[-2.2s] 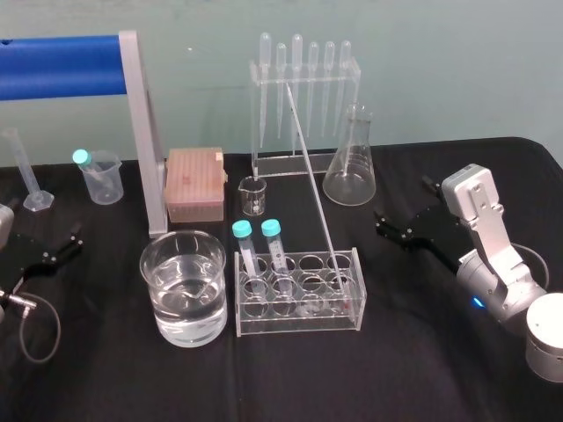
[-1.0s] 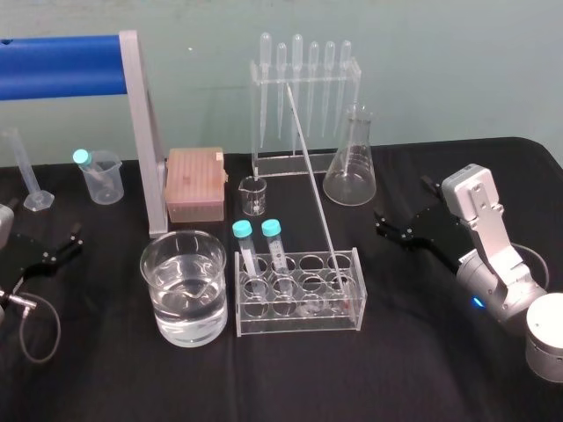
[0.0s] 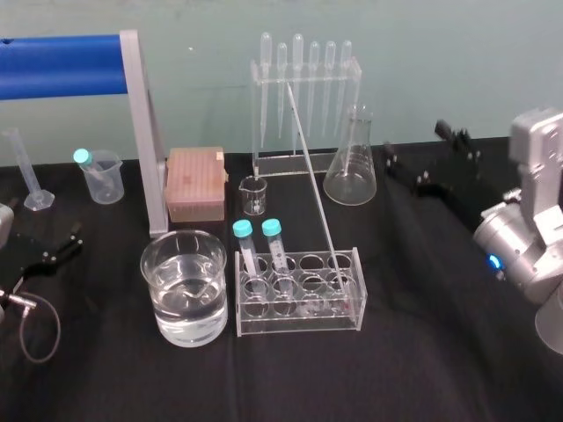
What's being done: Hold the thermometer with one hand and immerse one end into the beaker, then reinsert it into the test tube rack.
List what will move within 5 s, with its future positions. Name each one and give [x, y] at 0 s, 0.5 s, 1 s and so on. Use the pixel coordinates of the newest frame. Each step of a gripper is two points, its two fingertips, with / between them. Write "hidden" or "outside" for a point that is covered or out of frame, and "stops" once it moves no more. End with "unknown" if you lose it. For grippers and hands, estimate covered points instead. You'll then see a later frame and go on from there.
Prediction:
glass thermometer: [318, 195] [318, 195] [318, 195] [318, 195] [318, 195] [318, 195] [318, 195] [319, 195] [320, 191] [324, 164] [310, 95]
robot's right gripper: [386, 138]/[436, 119] [338, 71]/[388, 51] [273, 125]/[321, 113] [270, 131]/[317, 119] [269, 135]/[316, 123] [270, 135]/[316, 124] [278, 132]/[307, 125] [291, 131]/[299, 128] [294, 131]/[298, 130] [301, 95]/[305, 94] [299, 1]/outside

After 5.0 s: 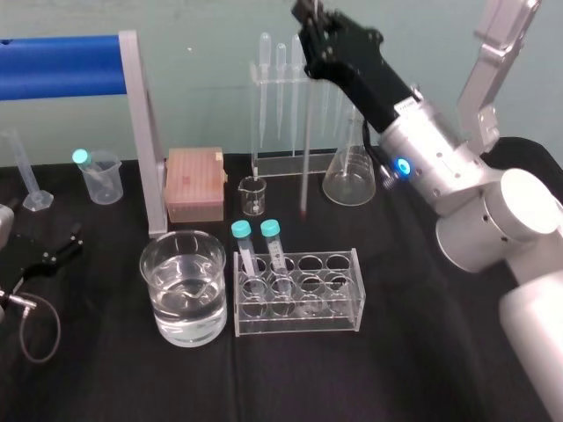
glass thermometer: [310, 95] [248, 106] [187, 117] [167, 146] [164, 177] [164, 182] stops
robot's right gripper: [299, 1]/outside outside [153, 15]/[156, 12] [127, 97]/[130, 94] [132, 123]/[134, 120] [133, 127]/[136, 124] stops

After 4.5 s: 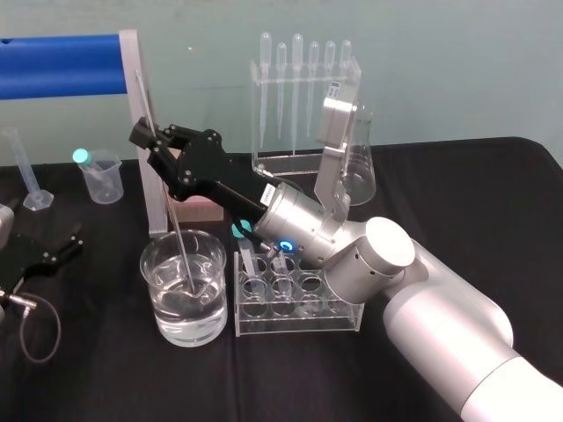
glass thermometer: [165, 182] [165, 182] [165, 182] [165, 182] [165, 182] [165, 182] [165, 182] [165, 182] [162, 178] [209, 158] [291, 129]
robot's right gripper: [133, 128]/[136, 125] [133, 128]/[136, 125] [133, 128]/[136, 125] [133, 128]/[136, 125] [133, 128]/[136, 125] [133, 128]/[136, 125] [133, 128]/[136, 125] [133, 128]/[136, 125] [133, 128]/[136, 125] [133, 82]/[135, 79] outside

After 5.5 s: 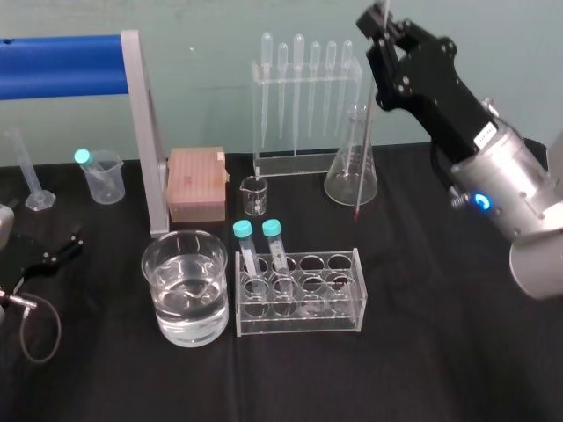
glass thermometer: [372, 100] [363, 121] [354, 142] [340, 168] [334, 185] [334, 193] [326, 195] [312, 197] stops
robot's right gripper: [365, 9]/[369, 6] [362, 66]/[366, 64] [342, 79]/[346, 77] [326, 104]/[329, 102] [312, 130]/[315, 129] [312, 132]/[315, 130] [307, 133]/[317, 127] [297, 137]/[323, 120] [292, 141]/[329, 117] [389, 116]/[440, 101] [402, 173]/[451, 165]

